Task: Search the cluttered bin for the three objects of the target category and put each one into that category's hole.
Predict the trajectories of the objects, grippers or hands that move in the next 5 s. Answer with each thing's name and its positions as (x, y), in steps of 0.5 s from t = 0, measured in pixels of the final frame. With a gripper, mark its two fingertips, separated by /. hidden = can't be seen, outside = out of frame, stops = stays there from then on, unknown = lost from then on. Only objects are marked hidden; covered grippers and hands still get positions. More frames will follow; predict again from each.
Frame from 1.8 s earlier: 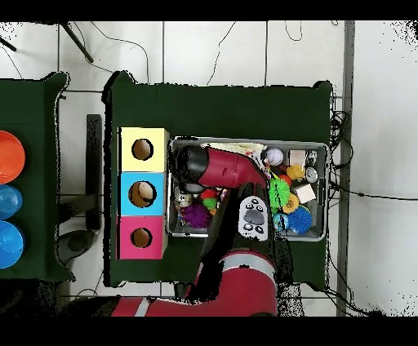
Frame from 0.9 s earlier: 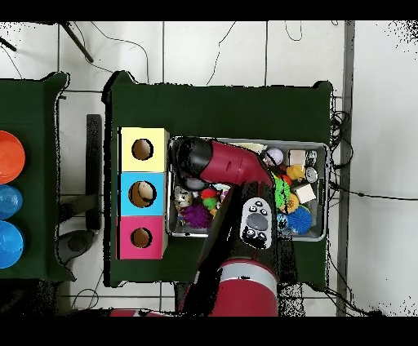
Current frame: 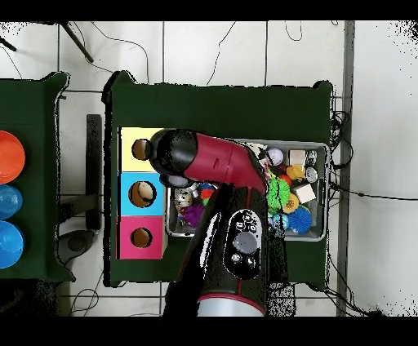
gripper: (190, 169)/(190, 169) (204, 168)/(204, 168) (210, 169)/(210, 169) (210, 169)/(210, 169) (209, 170)/(209, 170) (210, 166)/(210, 166) (208, 160)/(221, 161) (203, 157)/(216, 157) (193, 155)/(206, 155) (197, 158)/(210, 158) (197, 163)/(209, 164)

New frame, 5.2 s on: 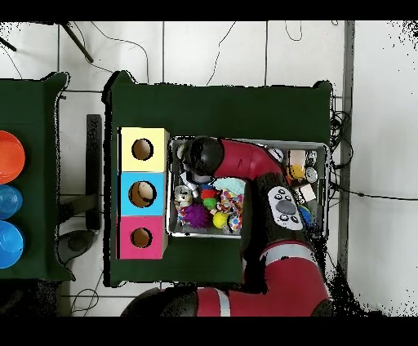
gripper: (194, 165)/(206, 165) (190, 167)/(203, 167) (193, 161)/(205, 161) (192, 162)/(204, 163) (190, 164)/(202, 164) (193, 165)/(205, 165) (201, 169)/(213, 169) (198, 171)/(210, 171) (191, 172)/(203, 172) (191, 173)/(203, 172) (193, 175)/(205, 175)

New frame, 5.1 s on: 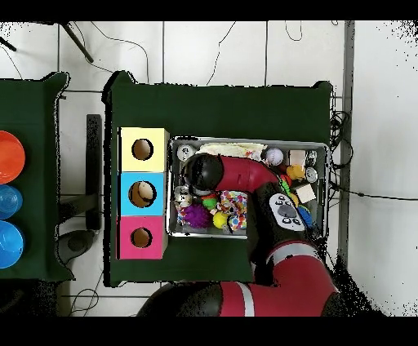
gripper: (194, 176)/(206, 176) (192, 180)/(204, 180) (191, 182)/(203, 182) (197, 180)/(198, 180) (197, 180)/(198, 180) (195, 179)/(196, 179) (192, 180)/(193, 180) (189, 175)/(190, 175) (186, 169)/(188, 169) (181, 176)/(182, 176) (173, 185)/(174, 185)

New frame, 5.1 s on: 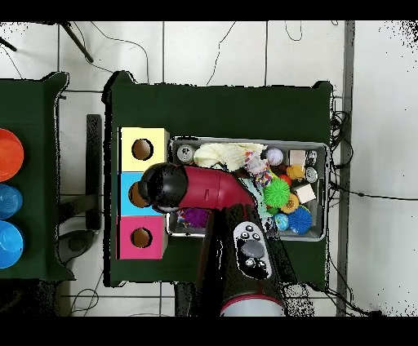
orange bowl: (3, 155) (2, 152) (1, 148) (0, 143) hidden hidden hidden hidden hidden hidden hidden
gripper: (173, 185)/(174, 185) (170, 191)/(171, 191) (168, 199)/(169, 199) (167, 204)/(168, 204) (162, 202)/(163, 203) (158, 203)/(159, 203) (145, 202)/(146, 202) (138, 201)/(139, 201) (136, 204)/(137, 204) (135, 200)/(136, 201) (137, 201)/(138, 201)

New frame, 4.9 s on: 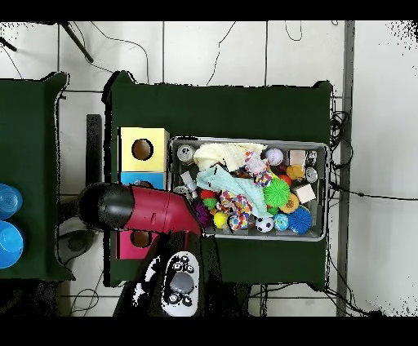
gripper: (137, 201)/(138, 201) (138, 201)/(140, 201) (139, 201)/(140, 201) (139, 201)/(140, 201) (140, 201)/(141, 201) (140, 201)/(141, 201) (140, 201)/(141, 201) (140, 201)/(141, 201) (136, 198)/(148, 202) (143, 193)/(156, 198) (142, 193)/(155, 197)

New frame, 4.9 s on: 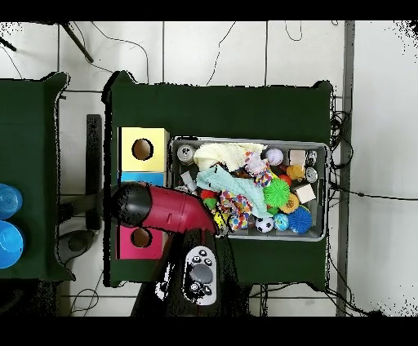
gripper: (143, 193)/(156, 198) (137, 194)/(151, 198) (150, 194)/(164, 200) (199, 186)/(212, 194) (222, 189)/(233, 196) (218, 192)/(229, 199) (217, 195)/(228, 201) (220, 198)/(232, 203) (231, 192)/(244, 197) (249, 176)/(262, 180) (252, 172)/(265, 175)

